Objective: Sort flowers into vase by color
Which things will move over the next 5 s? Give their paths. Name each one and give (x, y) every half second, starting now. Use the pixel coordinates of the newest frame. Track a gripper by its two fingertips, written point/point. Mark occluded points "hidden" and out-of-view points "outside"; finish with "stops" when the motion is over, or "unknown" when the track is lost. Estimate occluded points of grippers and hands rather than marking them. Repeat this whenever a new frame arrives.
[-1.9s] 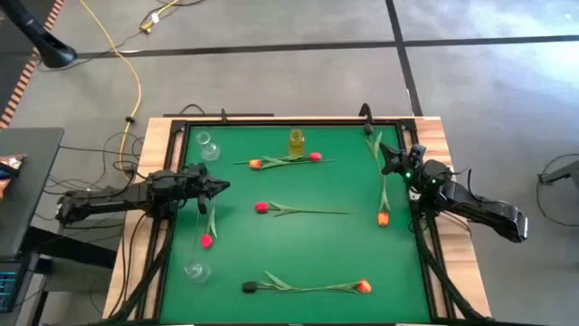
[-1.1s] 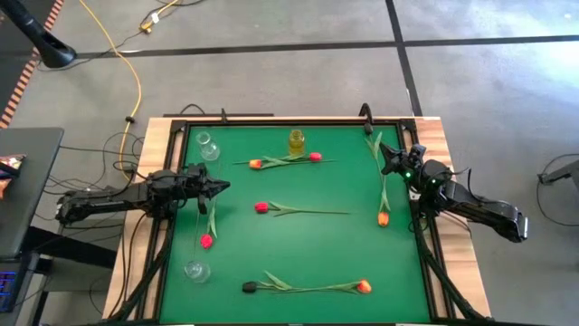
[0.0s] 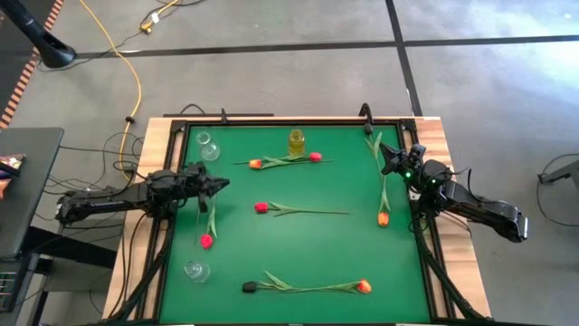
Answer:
robot's left gripper: (230, 182)/(230, 182) (231, 185)/(231, 185) (229, 181)/(229, 181) (230, 166)/(230, 168) (245, 159)/(247, 172) (246, 157)/(250, 171) (243, 150)/(249, 161) (242, 152)/(248, 163) (240, 166)/(244, 179) stops
robot's right gripper: (380, 144)/(381, 144) (381, 144)/(381, 144) (383, 141)/(384, 141) (376, 146)/(377, 146) (358, 148)/(359, 148) (314, 166)/(314, 163) (332, 177)/(332, 170) (319, 187)/(319, 174) (303, 218)/(303, 205) (301, 222)/(302, 211) (300, 216)/(300, 206)

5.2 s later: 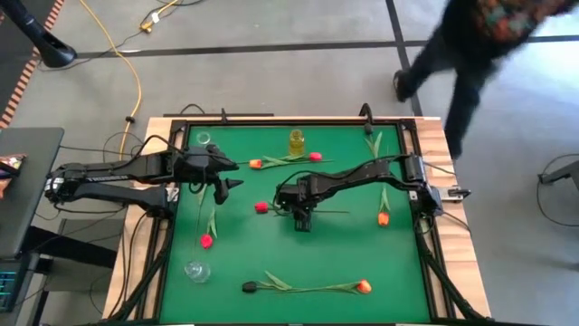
red tulip: (295, 209) (295, 213) (287, 200) (270, 171) (259, 118) (273, 81) (291, 79) (300, 84) stops
robot's left gripper: (238, 169)/(242, 182) (236, 169)/(240, 181) (234, 166)/(238, 178) (212, 145)/(220, 156) (208, 153)/(216, 162) (208, 158)/(216, 166) (207, 157)/(216, 163) (214, 156)/(224, 162) (220, 157)/(230, 163) stops
robot's right gripper: (299, 218)/(300, 209) (305, 218)/(306, 216) (292, 207)/(292, 207) (275, 181)/(275, 181) (255, 126)/(255, 125) (269, 93)/(269, 93) (297, 84)/(297, 84) (296, 94)/(296, 93) (299, 98)/(299, 97) (297, 101)/(297, 101) (293, 106)/(294, 105)

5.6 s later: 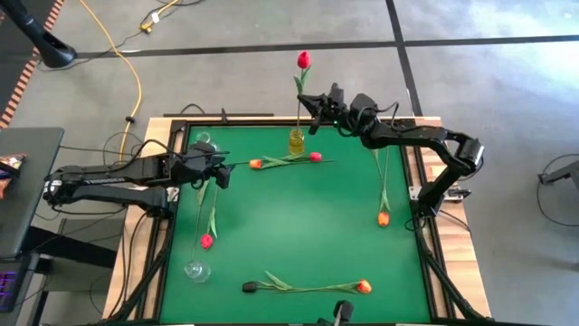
red tulip: (300, 89) (298, 93) (297, 102) (296, 113) (295, 109) (290, 111) stops
red tulip: (213, 209) (213, 209) (213, 209) (213, 209) (213, 209) (213, 209) (213, 209) (213, 209) (214, 209) (217, 207) (230, 201)
robot's left gripper: (225, 159)/(234, 165) (225, 159)/(235, 165) (226, 159)/(235, 165) (226, 159)/(235, 166) (228, 162)/(236, 170) (234, 173)/(239, 183) (211, 190)/(222, 196) (211, 194)/(222, 200) (211, 204)/(218, 207) (220, 203)/(220, 203) (239, 191)/(239, 191)
robot's right gripper: (298, 97)/(298, 97) (298, 99)/(298, 98) (297, 105)/(297, 104) (295, 115)/(298, 111) (297, 135)/(303, 125) (303, 179)/(305, 168) (303, 201)/(304, 189) (309, 202)/(310, 190) (312, 203)/(313, 191) (312, 202)/(312, 190) (291, 196)/(285, 183)

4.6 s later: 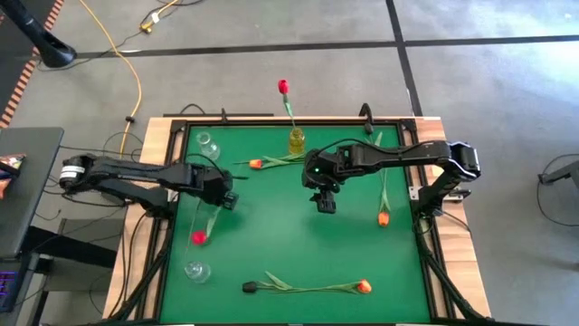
red tulip: (218, 206) (233, 200) (245, 194) (261, 196) (266, 195) (267, 194) (282, 167) (300, 133) (313, 102) (308, 99) (303, 100)
robot's left gripper: (225, 200)/(225, 200) (240, 192)/(240, 192) (251, 183)/(251, 183) (266, 187)/(266, 187) (273, 187)/(273, 187) (274, 183)/(274, 183) (266, 164)/(267, 165) (249, 139)/(251, 145) (252, 141)/(256, 147) stops
robot's right gripper: (311, 202)/(310, 189) (284, 195)/(277, 182) (271, 180)/(265, 169) (271, 177)/(265, 168) (272, 179)/(268, 173) (273, 178)/(272, 177) (279, 183)/(278, 182) (300, 150)/(300, 149) (306, 108)/(306, 106) (298, 107)/(299, 107) (296, 110)/(297, 109)

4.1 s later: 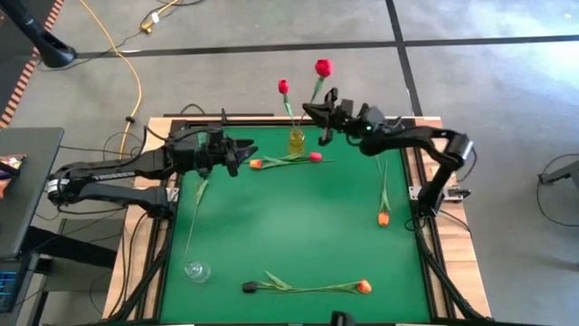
red tulip: (312, 98) (307, 99) (302, 101) (299, 101) (298, 103) (294, 110) stops
robot's left gripper: (253, 142)/(257, 147) (253, 142)/(257, 147) (253, 142)/(257, 147) (254, 144)/(257, 149) (254, 145)/(257, 150) (255, 148)/(258, 154) (259, 155)/(262, 163) (260, 152)/(264, 159) (260, 148)/(263, 157) (248, 154)/(251, 163) (242, 153)/(244, 162)
robot's right gripper: (303, 107)/(303, 106) (298, 108)/(298, 107) (297, 109)/(297, 108) (295, 112)/(296, 111) (294, 116)/(296, 112) (297, 126)/(301, 115) (308, 148)/(310, 136) (306, 176)/(306, 163) (307, 184)/(307, 171) stops

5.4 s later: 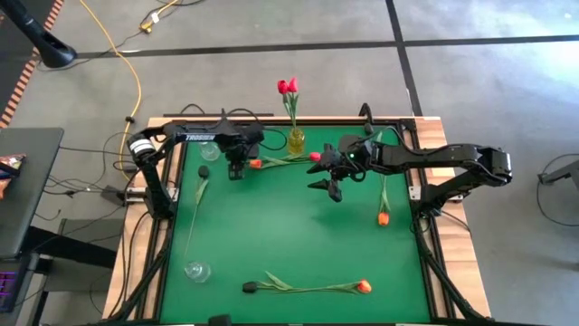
pinkish-red tulip: (283, 159) (283, 159) (284, 156) (289, 151) (295, 154) (299, 161) (301, 167) stops
robot's left gripper: (237, 158)/(237, 167) (237, 165)/(238, 167) (236, 160)/(236, 160) (243, 151)/(243, 151) (254, 156)/(254, 156) (272, 159)/(272, 159) (273, 162)/(273, 162) (281, 169)/(282, 173) (282, 175)/(285, 184) (283, 176)/(286, 183) (283, 181)/(283, 181)
robot's right gripper: (308, 187)/(307, 174) (308, 189)/(307, 176) (308, 189)/(307, 176) (305, 185)/(307, 173) (299, 194)/(299, 186) (293, 198)/(297, 191) (285, 195)/(287, 184) (305, 205)/(310, 197) (313, 214)/(318, 207) stops

